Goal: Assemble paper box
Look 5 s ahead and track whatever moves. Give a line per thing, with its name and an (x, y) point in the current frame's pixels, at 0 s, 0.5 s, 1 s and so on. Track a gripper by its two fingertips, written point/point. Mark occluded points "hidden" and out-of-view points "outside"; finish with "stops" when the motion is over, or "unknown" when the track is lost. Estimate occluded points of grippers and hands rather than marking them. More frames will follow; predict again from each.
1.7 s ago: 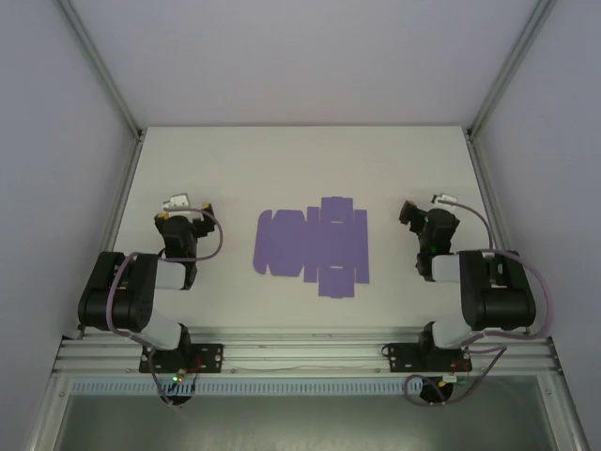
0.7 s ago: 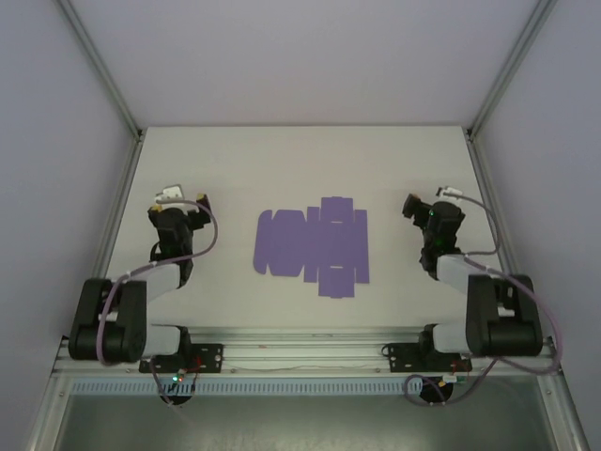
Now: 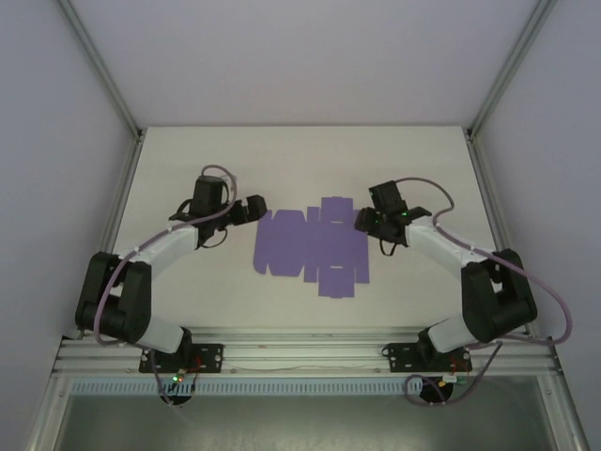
purple paper box blank: (315, 245) (317, 241) (319, 237) (320, 232) (319, 226) (318, 179) (316, 169) (314, 168) (312, 168) (311, 178) (309, 214)
robot's left gripper: (236, 207)/(263, 203) (249, 234)/(273, 225) (262, 235)/(280, 224) (278, 215)/(289, 208) (283, 214)/(284, 214) (272, 173)/(272, 173) (270, 174)/(270, 175) (268, 173)/(268, 173) (265, 172)/(266, 172) (249, 188)/(267, 183) (225, 212)/(252, 203)
robot's right gripper: (355, 223)/(372, 224) (351, 237)/(359, 239) (353, 231)/(359, 233) (352, 226)/(359, 228) (352, 226)/(363, 229) (377, 184)/(398, 182) (372, 184)/(377, 183) (371, 184)/(373, 182) (372, 184)/(372, 183) (360, 184)/(360, 184) (353, 202)/(353, 202)

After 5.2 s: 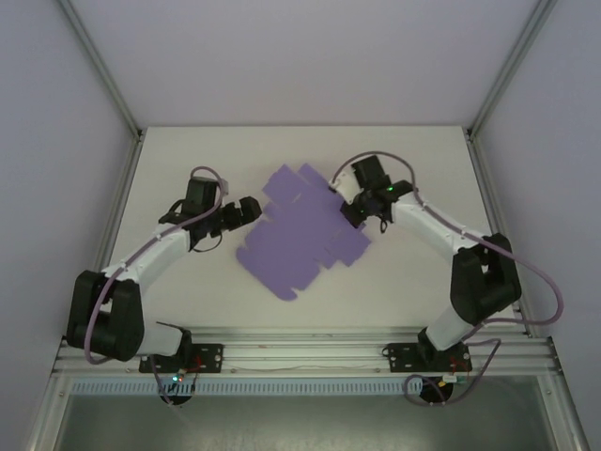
purple paper box blank: (302, 231) (335, 264) (328, 246) (322, 247) (317, 250) (319, 246) (321, 241) (322, 238) (320, 238) (318, 239) (313, 237)
robot's left gripper: (232, 217)/(258, 208) (241, 209)/(265, 201) (268, 204)/(284, 212) (290, 210)/(292, 219) (290, 217)/(290, 218) (290, 216)/(290, 217) (290, 209)/(290, 218) (265, 197)/(286, 210) (281, 171)/(298, 173) (295, 176)/(307, 175) (308, 182)/(316, 181)
robot's right gripper: (341, 206)/(341, 206) (340, 214)/(340, 214) (349, 201)/(349, 201) (351, 209)/(351, 209) (348, 216)/(347, 210) (344, 221)/(342, 213) (340, 213)/(340, 213) (343, 199)/(343, 199) (333, 193)/(333, 193) (330, 194)/(330, 194) (334, 189)/(334, 189)

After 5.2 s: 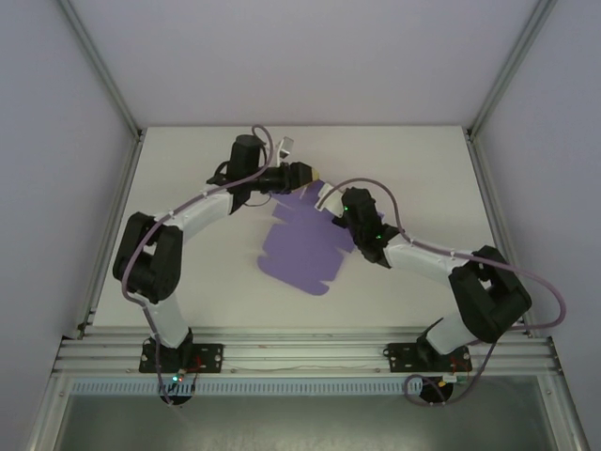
purple paper box blank: (311, 236) (303, 226) (300, 210) (301, 205) (298, 208) (302, 215) (309, 218) (307, 218) (303, 218) (298, 216) (295, 214)
robot's left gripper: (313, 179)/(320, 176) (324, 175)/(330, 171) (332, 169)/(338, 165) (266, 168)/(281, 166) (247, 191)/(262, 190) (264, 191)/(274, 195) (283, 202)/(289, 205) (297, 196)/(301, 198) (292, 199)/(298, 202) (273, 194)/(283, 196) (257, 191)/(267, 194)
robot's right gripper: (337, 192)/(337, 192) (338, 194)/(338, 194) (340, 192)/(340, 192) (344, 182)/(344, 182) (337, 183)/(337, 183) (337, 185)/(337, 185) (337, 185)/(337, 185) (338, 184)/(338, 184) (337, 187)/(337, 187) (329, 186)/(329, 186) (328, 186)/(328, 186)

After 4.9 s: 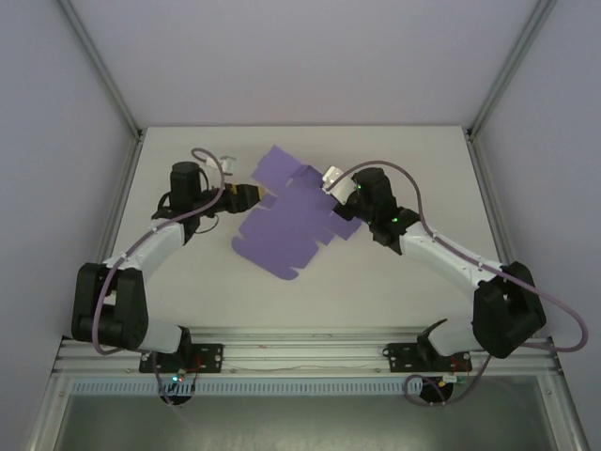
purple paper box blank: (294, 213) (300, 217) (303, 221) (303, 223) (304, 230) (305, 240) (311, 239) (315, 237) stops
robot's left gripper: (254, 187)/(264, 190) (273, 207)/(279, 211) (285, 208)/(286, 209) (287, 205)/(287, 205) (283, 211)/(284, 211) (274, 216)/(278, 214) (241, 208)/(264, 201) (240, 175)/(265, 183) (261, 192)/(273, 202) (274, 203)/(274, 203) (286, 213)/(286, 213)
robot's right gripper: (328, 186)/(328, 186) (328, 184)/(328, 184) (332, 188)/(332, 188) (332, 188)/(332, 188) (313, 209)/(313, 209) (318, 204)/(318, 204) (319, 197)/(319, 197) stops

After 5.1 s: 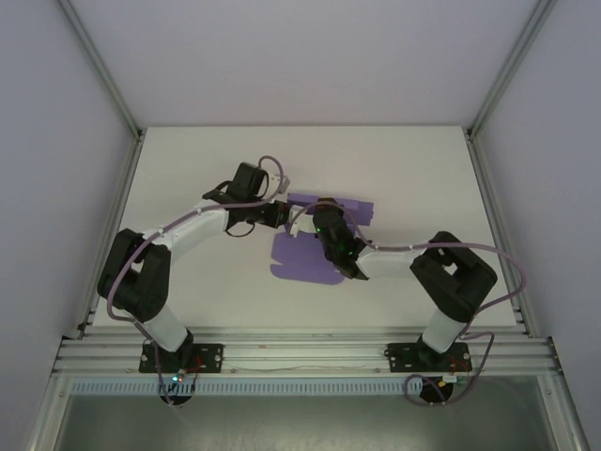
purple paper box blank: (317, 236) (316, 244) (316, 251) (314, 248) (313, 240) (313, 232) (314, 233) (315, 233) (316, 240) stops
robot's left gripper: (290, 213)/(290, 213) (287, 222)/(291, 223) (273, 219)/(297, 227) (214, 189)/(244, 186) (256, 198)/(275, 201) (258, 206)/(284, 212) (222, 192)/(250, 190) (256, 210)/(279, 215) (269, 223)/(290, 232) (276, 218)/(295, 227) (282, 215)/(298, 223)
robot's right gripper: (315, 199)/(315, 199) (318, 209)/(318, 209) (317, 214)/(317, 214) (315, 211)/(315, 211) (314, 198)/(314, 198) (313, 196)/(313, 196) (313, 196)/(313, 196) (312, 197)/(312, 197) (312, 206)/(312, 206) stops

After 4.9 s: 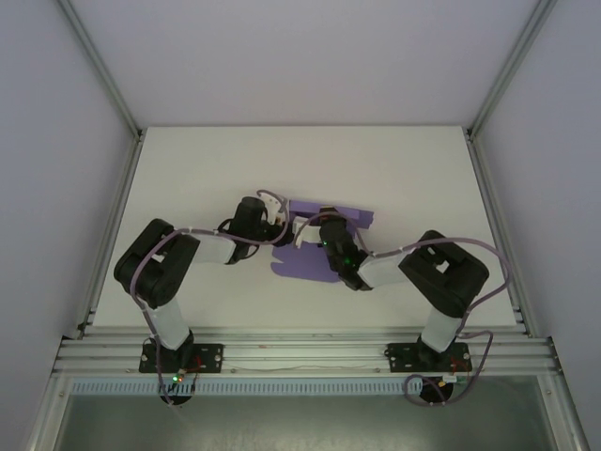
purple paper box blank: (317, 238) (319, 236) (321, 234) (324, 231) (330, 224) (331, 186) (333, 177) (337, 177) (340, 187) (341, 213) (343, 239)
robot's left gripper: (283, 216)/(298, 224) (285, 213)/(303, 224) (299, 212)/(307, 218) (302, 208)/(307, 211) (304, 206)/(308, 208) (306, 203)/(306, 204) (281, 191)/(307, 189) (286, 192)/(309, 181) (295, 194)/(306, 188) (305, 176)/(306, 176) (304, 207)/(304, 208)
robot's right gripper: (316, 209)/(316, 209) (320, 207)/(320, 207) (322, 207)/(322, 207) (323, 206)/(323, 206) (323, 209)/(324, 203) (344, 196)/(348, 182) (354, 172)/(381, 151) (375, 162)/(411, 163) (378, 164)/(415, 169) (371, 171)/(406, 159) (362, 199)/(379, 169)

